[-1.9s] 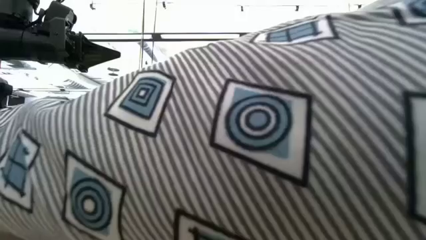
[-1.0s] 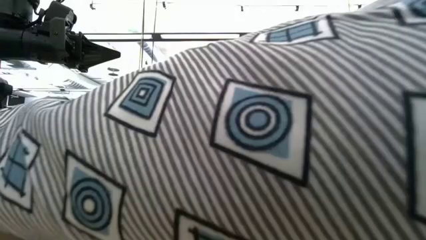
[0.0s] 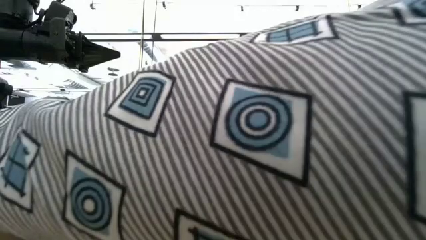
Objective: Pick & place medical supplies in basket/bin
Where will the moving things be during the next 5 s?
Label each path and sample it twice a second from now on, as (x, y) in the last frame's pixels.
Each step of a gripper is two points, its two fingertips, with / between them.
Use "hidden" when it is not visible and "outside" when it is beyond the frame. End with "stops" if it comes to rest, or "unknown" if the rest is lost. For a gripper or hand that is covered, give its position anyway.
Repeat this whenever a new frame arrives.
robot's left gripper: (120, 56)/(120, 56) (120, 53)/(120, 53) (120, 54)/(120, 54) (120, 54)/(120, 54) (120, 54)/(120, 54) (119, 53)/(119, 53) (125, 70)/(120, 61) (126, 77)/(120, 68) stops
robot's right gripper: (333, 50)/(332, 51) (333, 50)/(332, 51) (333, 50)/(332, 51) (333, 49)/(332, 50) (332, 51)/(331, 52) (330, 64)/(330, 65) (316, 67)/(314, 74) (333, 104)/(327, 104) (322, 139)/(315, 136) (313, 153)/(305, 149) (318, 155)/(311, 152)

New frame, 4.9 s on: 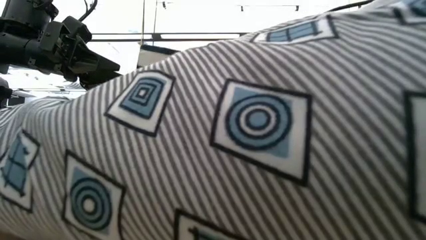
robot's left gripper: (125, 79)/(120, 69) (126, 74)/(119, 64) (126, 71)/(119, 60) stops
robot's right gripper: (319, 156)/(310, 152) (324, 155)/(323, 155) (332, 122)/(331, 122) (368, 67)/(367, 68) outside outside outside outside outside outside outside

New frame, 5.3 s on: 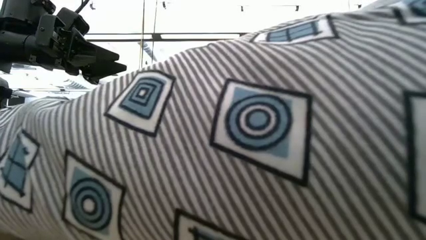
robot's right gripper: outside outside outside outside outside outside (416, 71)/(384, 72) (363, 128)/(340, 123) (364, 170)/(339, 163) (361, 167)/(357, 166) (367, 103)/(363, 103)

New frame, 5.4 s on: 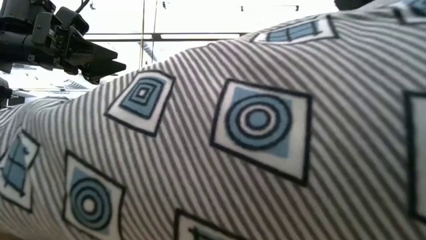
robot's left gripper: (126, 68)/(118, 58) (126, 67)/(118, 58) (126, 67)/(118, 57) (126, 66)/(118, 56) (127, 59)/(119, 48) (127, 60)/(119, 48) (127, 60)/(119, 48) (127, 65)/(119, 53) (127, 66)/(119, 55) (128, 80)/(127, 71) (115, 94)/(123, 91)
robot's right gripper: outside outside outside (406, 66)/(373, 71) outside outside outside outside (225, 15)/(229, 19) (263, 38)/(265, 41) (263, 45)/(264, 48)

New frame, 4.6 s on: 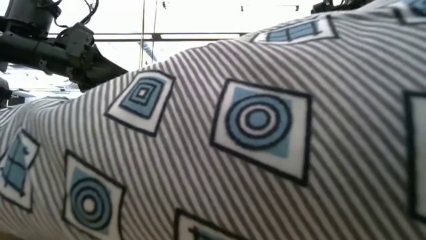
robot's left gripper: (127, 83)/(129, 76) (111, 98)/(120, 97) (91, 124)/(104, 127) (87, 135)/(99, 140) (82, 140)/(93, 148) (92, 142)/(101, 149) (94, 136)/(103, 143) (97, 139)/(107, 144) (101, 124)/(101, 124) (90, 135)/(90, 135) (87, 139)/(87, 139)
robot's right gripper: (263, 40)/(265, 44) (263, 46)/(264, 49) (262, 51)/(265, 53) (262, 51)/(265, 53) (262, 52)/(265, 54) (262, 55)/(265, 57) stops

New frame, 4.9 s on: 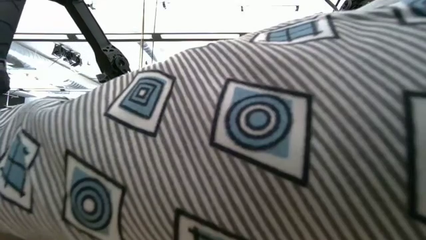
robot's left gripper: (87, 139)/(87, 139) (97, 144)/(97, 144) (108, 130)/(110, 131) (97, 129)/(108, 134) (96, 138)/(109, 142) (97, 139)/(110, 143) (92, 143)/(104, 148) (102, 141)/(110, 145) (103, 136)/(113, 140) stops
robot's right gripper: (262, 58)/(264, 59) (262, 59)/(264, 60) (262, 64)/(264, 65) (262, 64)/(264, 65) (262, 63)/(264, 64) (262, 63)/(264, 64) (262, 63)/(264, 64) (262, 66)/(263, 67) (262, 69)/(264, 70) stops

